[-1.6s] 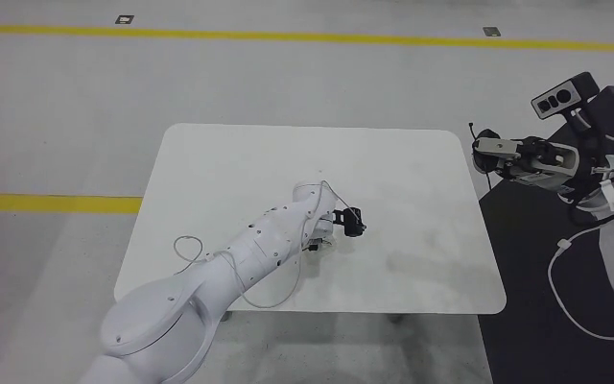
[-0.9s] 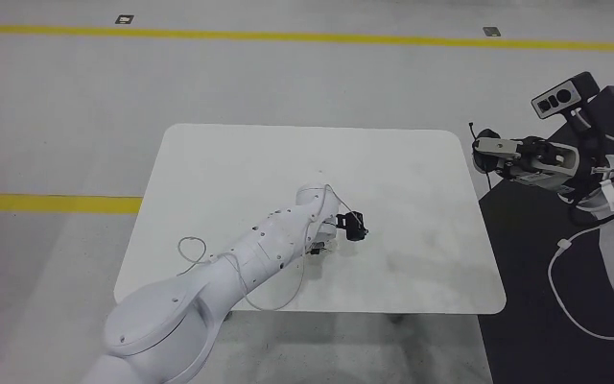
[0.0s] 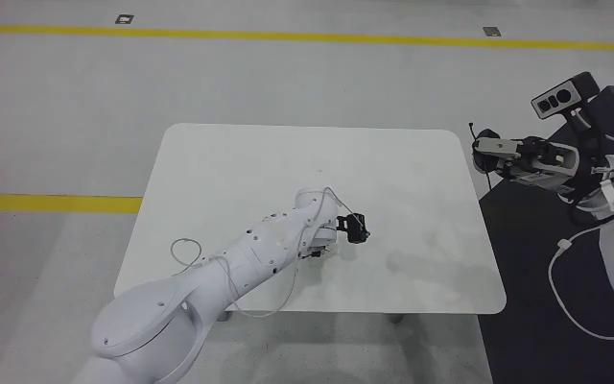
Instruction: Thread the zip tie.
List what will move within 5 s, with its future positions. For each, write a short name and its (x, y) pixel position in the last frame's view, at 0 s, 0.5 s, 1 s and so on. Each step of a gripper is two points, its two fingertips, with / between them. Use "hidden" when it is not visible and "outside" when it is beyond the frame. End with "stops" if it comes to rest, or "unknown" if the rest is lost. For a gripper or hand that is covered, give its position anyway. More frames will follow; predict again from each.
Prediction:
black zip tie: (480, 156) (480, 156) (480, 156) (480, 156) (480, 156) (480, 156) (472, 168) (472, 177) (462, 189) (457, 186) (454, 179)
black zip tie: (323, 249) (323, 249) (323, 249) (323, 248) (321, 247) hidden hidden (321, 203) hidden hidden hidden
robot's left gripper: (316, 239)/(316, 249) (313, 241)/(314, 252) (315, 241)/(316, 253) (315, 242)/(315, 252) (317, 244)/(317, 244) (326, 227)/(326, 228) (332, 206)/(332, 206) (320, 205)/(320, 205) (315, 190)/(315, 191) (310, 182)/(311, 183) (313, 178)/(313, 178)
robot's right gripper: (472, 144)/(471, 144) (472, 144)/(471, 144) (472, 144)/(471, 144) (472, 144)/(471, 144) (472, 144)/(471, 144) (472, 144)/(471, 144) (464, 153)/(464, 153) (467, 177)/(467, 176) (455, 191)/(455, 191) (465, 181)/(465, 181) (450, 171)/(450, 171)

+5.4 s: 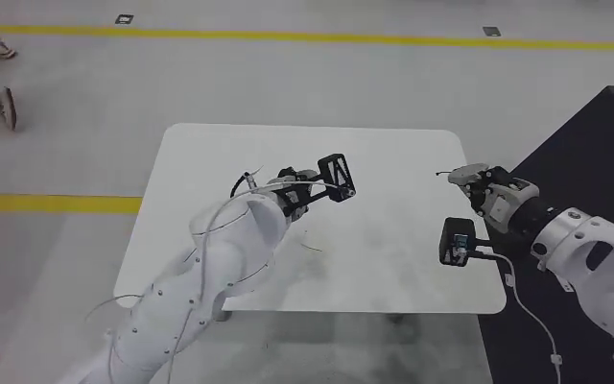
black zip tie: (452, 174) (452, 174) (448, 179) (427, 204) (400, 216) (382, 183) (372, 186) (348, 209) (329, 228) (331, 236) (334, 236)
robot's left gripper: (310, 178)/(310, 179) (310, 178)/(310, 179) (310, 178)/(310, 179) (297, 166)/(297, 167) (301, 171)/(301, 172) stops
robot's right gripper: (454, 171)/(454, 170) (454, 171)/(454, 170) (453, 171)/(453, 170) (422, 206)/(422, 205) (397, 219)/(397, 219) (376, 175)/(376, 175) (365, 177)/(365, 177) (321, 213)/(321, 214) (323, 222)/(323, 222) (328, 228)/(328, 228) (332, 227)/(332, 227)

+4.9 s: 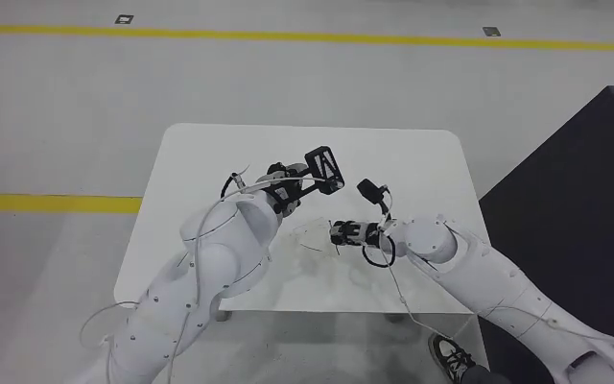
robot's right gripper: (330, 231)/(330, 231) (334, 222)/(334, 222) (336, 233)/(336, 233) (333, 233)/(334, 233) (330, 228)/(335, 231) (330, 217)/(345, 219) (330, 220)/(370, 211) (353, 217)/(394, 189) (361, 230)/(375, 173) (362, 224)/(371, 165) (351, 236)/(320, 186)

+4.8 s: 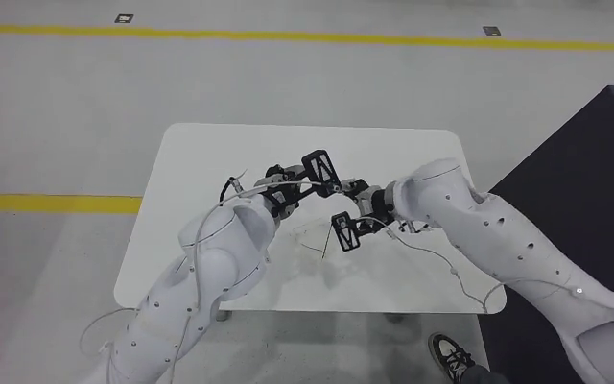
robot's right gripper: (356, 238)/(336, 183) (353, 232)/(317, 185) (347, 243)/(309, 206) (333, 235)/(312, 220) (321, 235)/(301, 220) (321, 243)/(298, 227) (342, 244)/(297, 215) (343, 252)/(298, 222) (337, 248)/(305, 227) (335, 245)/(312, 230) (332, 247)/(310, 233)

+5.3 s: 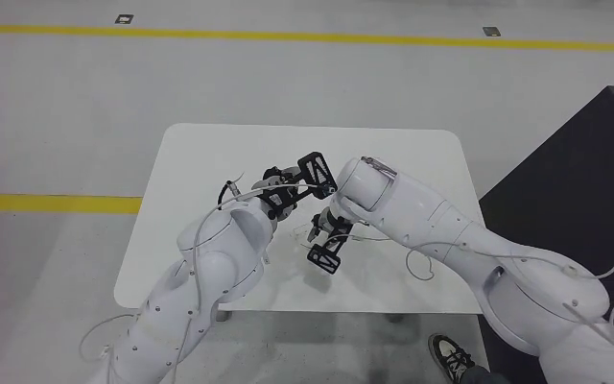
black zip tie: (327, 241) hidden hidden hidden hidden hidden hidden hidden (305, 267) stops
short black zip tie: (311, 248) (311, 248) (311, 248) (311, 248) (311, 248) hidden hidden hidden (324, 232) (326, 222) (337, 201)
robot's left gripper: (297, 174)/(297, 174) (297, 174)/(297, 174) (297, 174)/(297, 174) (297, 174)/(297, 174) (297, 174)/(297, 174) (297, 174)/(297, 174) (297, 174)/(297, 174) (297, 174)/(297, 174) (297, 174)/(297, 174) (287, 162)/(287, 162) (274, 161)/(274, 162)
robot's right gripper: (331, 247)/(311, 234) (329, 249)/(313, 239) (324, 247)/(316, 242) (318, 240)/(318, 240) (325, 247)/(313, 240) (325, 248)/(315, 240) (323, 241)/(323, 241) (310, 226)/(310, 225) (325, 231)/(325, 230) (323, 224)/(323, 224) (344, 206)/(344, 205)

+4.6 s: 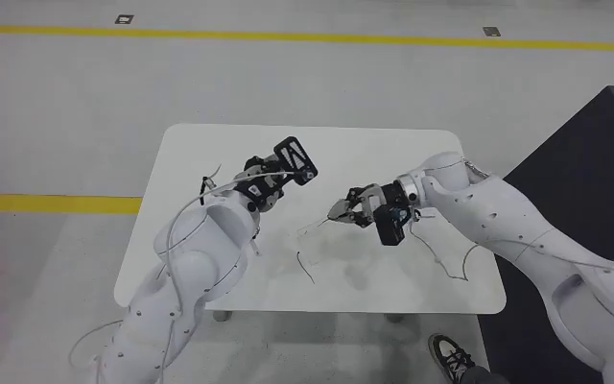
short black zip tie: (326, 221) (339, 198) (351, 176) (381, 134) (384, 123) (378, 123) (365, 136) (357, 145) hidden hidden hidden
robot's left gripper: (282, 160)/(283, 161) (274, 161)/(274, 162) (274, 161)/(274, 162) (274, 161)/(274, 162) (279, 157)/(280, 157) (296, 170)/(297, 171) (309, 173)/(310, 174) (296, 173)/(297, 174) (302, 177)/(302, 178) stops
robot's right gripper: (328, 219)/(327, 218) (344, 206)/(344, 205) (341, 186)/(341, 186) (380, 131)/(380, 131) (377, 127)/(377, 127) (371, 127)/(370, 127) (351, 147)/(351, 147) (352, 145)/(351, 145) (347, 158)/(347, 158) (338, 204)/(338, 204) (338, 202)/(338, 202)

